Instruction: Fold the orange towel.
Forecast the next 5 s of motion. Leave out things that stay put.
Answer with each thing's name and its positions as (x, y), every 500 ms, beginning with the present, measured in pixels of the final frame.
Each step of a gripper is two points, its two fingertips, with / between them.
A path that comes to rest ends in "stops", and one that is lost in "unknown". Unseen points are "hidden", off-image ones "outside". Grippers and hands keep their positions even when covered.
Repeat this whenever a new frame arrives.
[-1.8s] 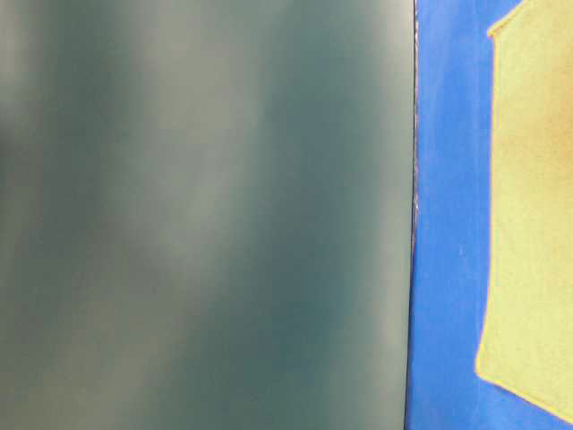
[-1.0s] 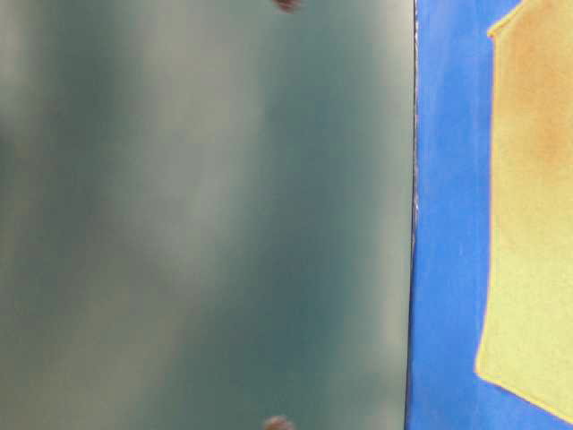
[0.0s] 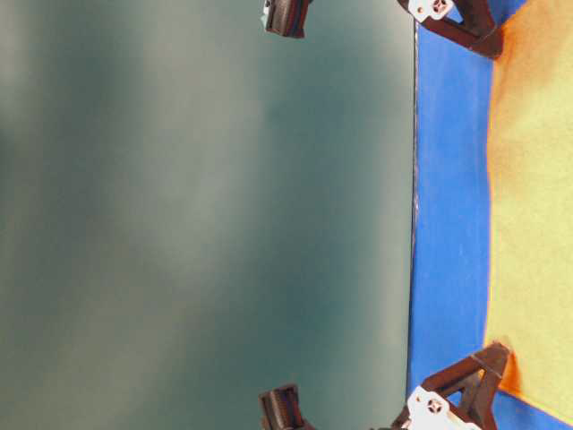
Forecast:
orange towel: (534, 206) (534, 206) (524, 210) (514, 209) (543, 217) hidden hidden hidden hidden hidden hidden
left gripper: (509, 352)/(497, 344) (506, 359)/(499, 352) (465, 352)/(460, 346) (458, 360)/(453, 355) outside outside outside outside (534, 411)/(500, 390) (552, 420)/(532, 406) (570, 428)/(565, 422)
right gripper: (500, 52)/(495, 58) (498, 52)/(494, 58) (472, 47)/(468, 52) (457, 37)/(452, 43) outside outside outside outside outside outside outside

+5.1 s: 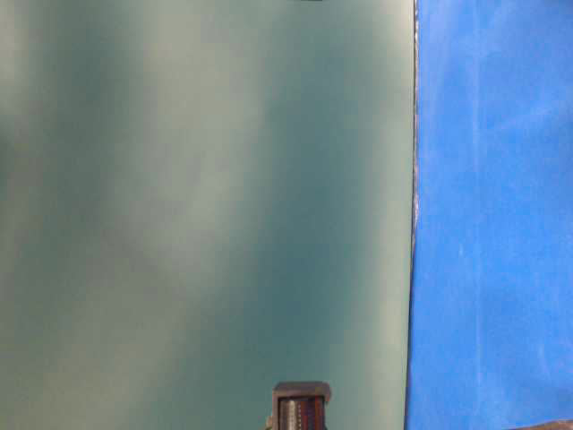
orange towel: hidden hidden hidden (465, 206) (452, 175) (452, 141) (475, 109) (497, 77) (510, 129) (514, 143) (512, 154)
left gripper: (571, 428)/(569, 425) (500, 428)/(495, 424) (426, 427)/(421, 423) (381, 382)/(375, 377) (385, 253)/(379, 245) (420, 134)/(413, 125) (479, 76)/(471, 68) (537, 18)/(528, 10) (568, 162)/(567, 153) (571, 204)/(571, 195) (533, 245)/(529, 215)
right gripper: outside outside outside outside (338, 89)/(334, 95) (326, 146)/(322, 152) (351, 135)/(346, 141) (375, 124)/(371, 129) (392, 171)/(388, 176) (400, 186)/(395, 192) (392, 174)/(384, 181)

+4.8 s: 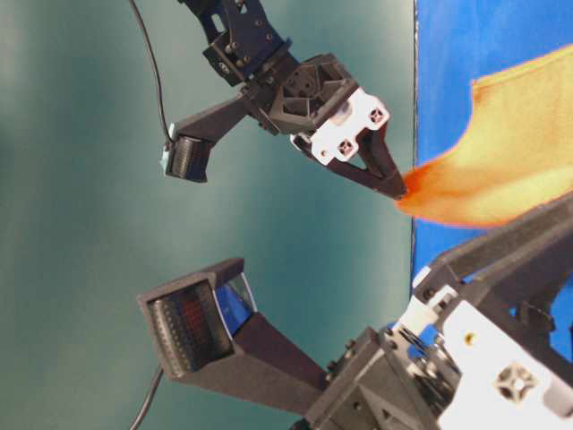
orange towel: (510, 150) (516, 161) (519, 167) (519, 167) (519, 167) (519, 167) (520, 167) (521, 167) (516, 167) (505, 167) (493, 167)
left gripper: (571, 219)/(571, 190) (459, 291)/(449, 259) (363, 355)/(349, 330) (308, 390)/(298, 378) (314, 344)/(304, 335) (375, 255)/(363, 249) (453, 218)/(443, 214) (484, 227)/(477, 222) (473, 233)/(468, 228) (452, 239)/(447, 233) (432, 245)/(426, 239)
right gripper: (406, 191)/(398, 198) (367, 144)/(358, 149) (346, 118)/(337, 122) outside (307, 10)/(301, 13) (386, 59)/(378, 64) (470, 93)/(463, 100) (487, 98)/(482, 105) (475, 96)/(470, 102) (449, 89)/(444, 95) (423, 81)/(418, 88)

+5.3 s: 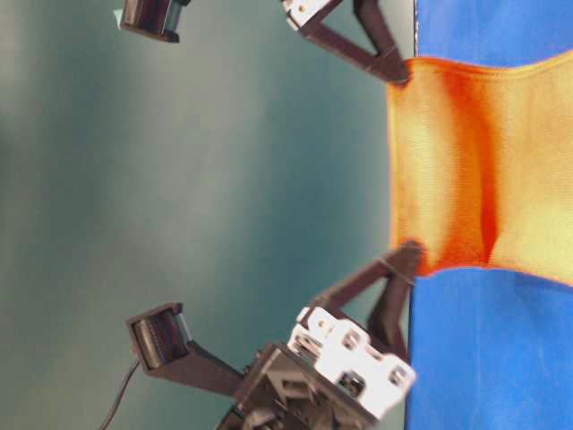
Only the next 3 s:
orange towel: (486, 168) (523, 165) (544, 163) stops
left gripper: (420, 248)/(414, 242) (516, 275)/(514, 267) (557, 301)/(550, 289) (518, 324)/(495, 307) (486, 343)/(450, 321) outside outside
right gripper: (407, 77)/(402, 83) (512, 54)/(510, 61) (546, 36)/(543, 46) (480, 25)/(470, 43) (428, 16)/(412, 41) outside outside

